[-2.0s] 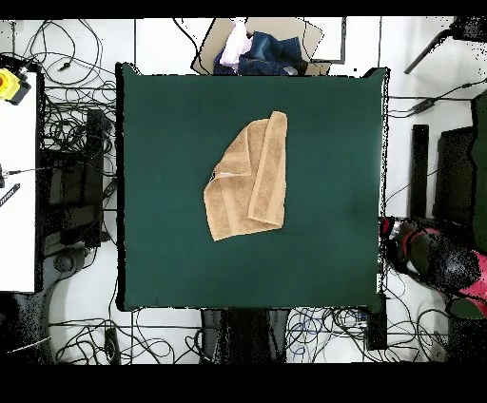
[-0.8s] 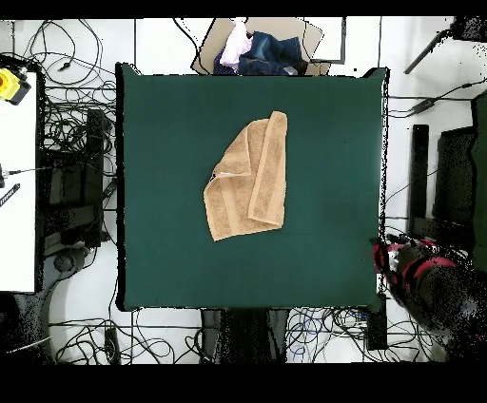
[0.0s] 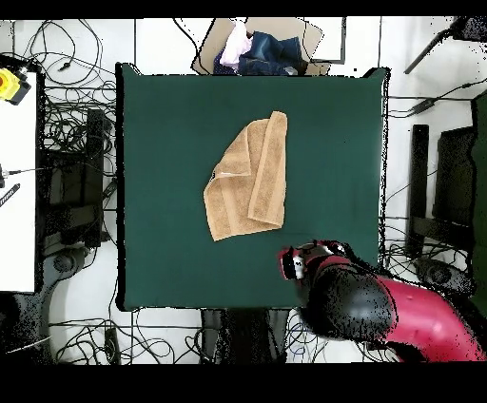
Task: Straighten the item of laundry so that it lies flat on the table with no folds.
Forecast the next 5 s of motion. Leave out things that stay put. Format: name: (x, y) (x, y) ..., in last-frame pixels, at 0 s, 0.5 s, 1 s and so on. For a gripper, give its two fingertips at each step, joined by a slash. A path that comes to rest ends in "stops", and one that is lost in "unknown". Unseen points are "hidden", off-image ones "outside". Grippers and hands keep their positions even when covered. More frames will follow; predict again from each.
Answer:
gripper: (292, 246)/(308, 241) (235, 248)/(251, 242) (223, 240)/(238, 236) (230, 244)/(245, 241) (229, 253)/(243, 251) (225, 254)/(239, 252) (225, 260)/(238, 258) (233, 281)/(247, 281) (233, 294)/(248, 294) (234, 269)/(249, 269) (238, 261)/(252, 261)

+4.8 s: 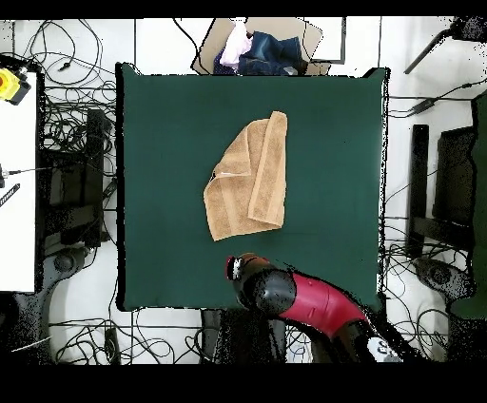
gripper: (237, 261)/(251, 261) (239, 261)/(253, 262) (242, 242)/(256, 242) (243, 208)/(257, 208) (245, 190)/(259, 190) (246, 190)/(259, 190) (247, 190)/(259, 190) (246, 191)/(259, 190) (255, 189)/(256, 189) stops

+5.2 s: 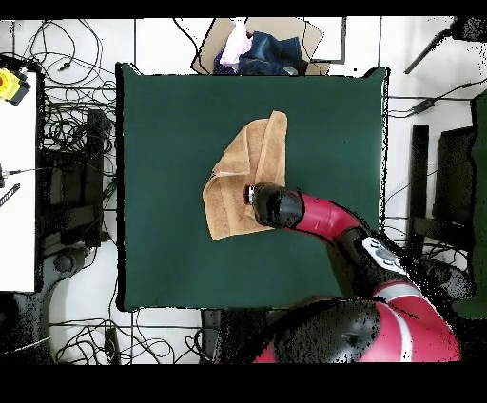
tan towel: (248, 182) (248, 185) (248, 186) (246, 186) (241, 188) (235, 193) (236, 197) (237, 198) (237, 197) (240, 197) (245, 196)
gripper: (256, 189)/(256, 189) (269, 197)/(269, 197) (275, 200)/(275, 200) (267, 200)/(267, 200) (258, 206)/(258, 206) (258, 232)/(258, 232) (264, 239)/(264, 239) (269, 235)/(269, 235) (265, 230)/(265, 230) (275, 224)/(275, 224) (289, 218)/(289, 218)

